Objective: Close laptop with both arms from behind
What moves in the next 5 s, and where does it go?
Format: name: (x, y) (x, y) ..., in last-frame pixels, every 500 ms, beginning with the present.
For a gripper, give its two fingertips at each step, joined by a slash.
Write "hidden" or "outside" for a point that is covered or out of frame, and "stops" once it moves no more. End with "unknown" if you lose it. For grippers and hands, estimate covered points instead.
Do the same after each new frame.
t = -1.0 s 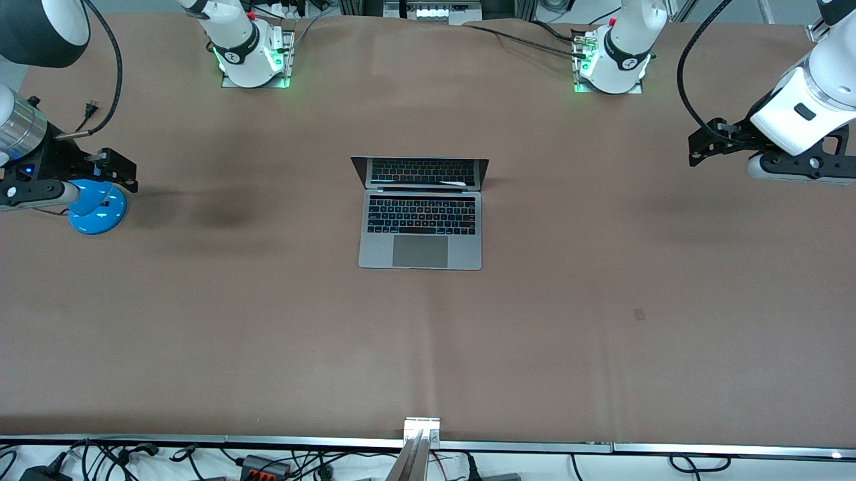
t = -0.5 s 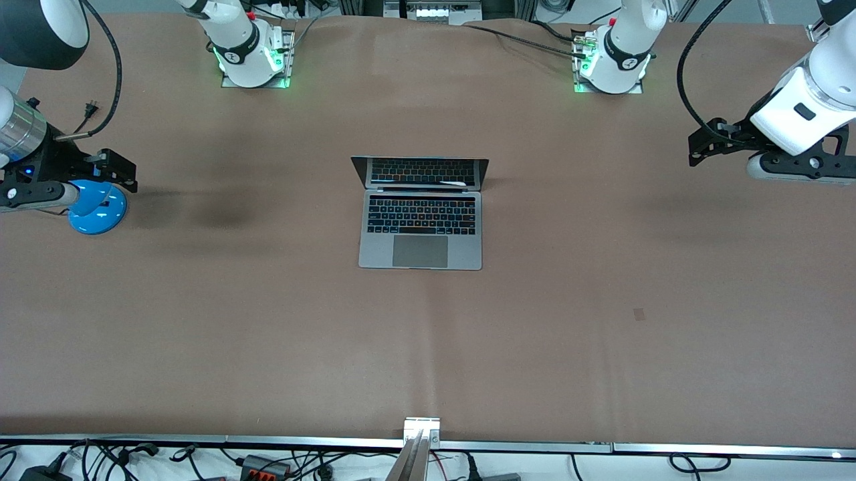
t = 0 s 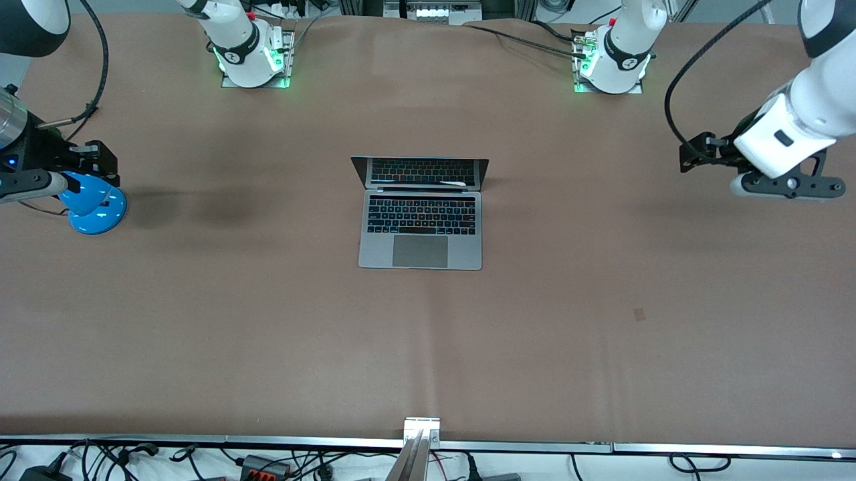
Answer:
robot's left gripper: (683, 168)/(736, 171) (679, 167)/(697, 169) (650, 149)/(650, 149) (577, 135)/(578, 135) (520, 121)/(521, 121) (491, 124)/(492, 124) (472, 142)/(472, 143) (465, 164)/(466, 164) (464, 180)/(464, 180) (466, 201)/(466, 201) (467, 229)/(468, 229)
robot's right gripper: (80, 189)/(117, 183) (123, 180)/(123, 180) (203, 172)/(204, 172) (252, 158)/(253, 158) (292, 136)/(292, 136) (335, 128)/(336, 128) (363, 138)/(363, 138) (371, 153)/(371, 153) (380, 174)/(380, 174) (382, 195)/(382, 195) (381, 215)/(381, 215)

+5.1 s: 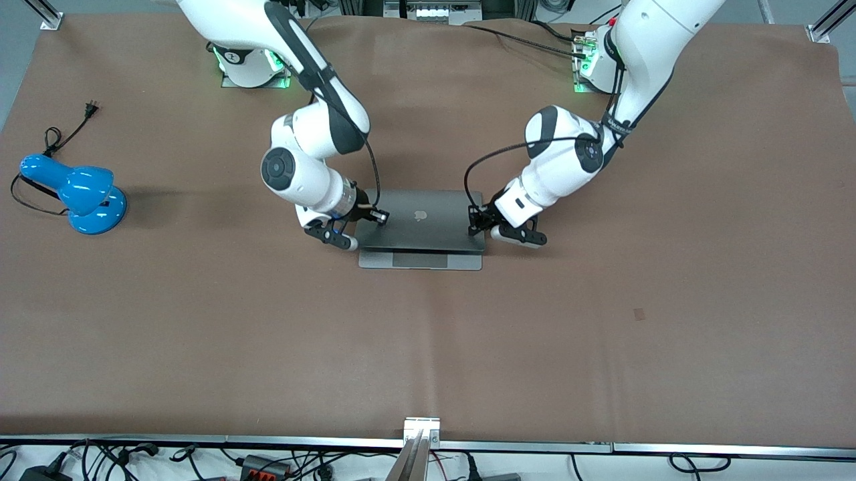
robot's left gripper: (469, 233)/(469, 233) (471, 249)/(471, 249) (467, 255)/(468, 255) (470, 259)/(470, 259) (487, 252)/(487, 252) (547, 243)/(548, 243) (595, 229)/(605, 232) (642, 223)/(690, 234) (714, 181)/(772, 180) stops
robot's right gripper: (382, 220)/(382, 220) (386, 232)/(386, 232) (388, 237)/(388, 237) (379, 246)/(380, 246) (326, 240)/(326, 240) (214, 213)/(215, 213) (147, 197)/(147, 198) (121, 206)/(125, 205) (76, 195)/(117, 191) (74, 177)/(125, 172) (75, 174)/(125, 174)

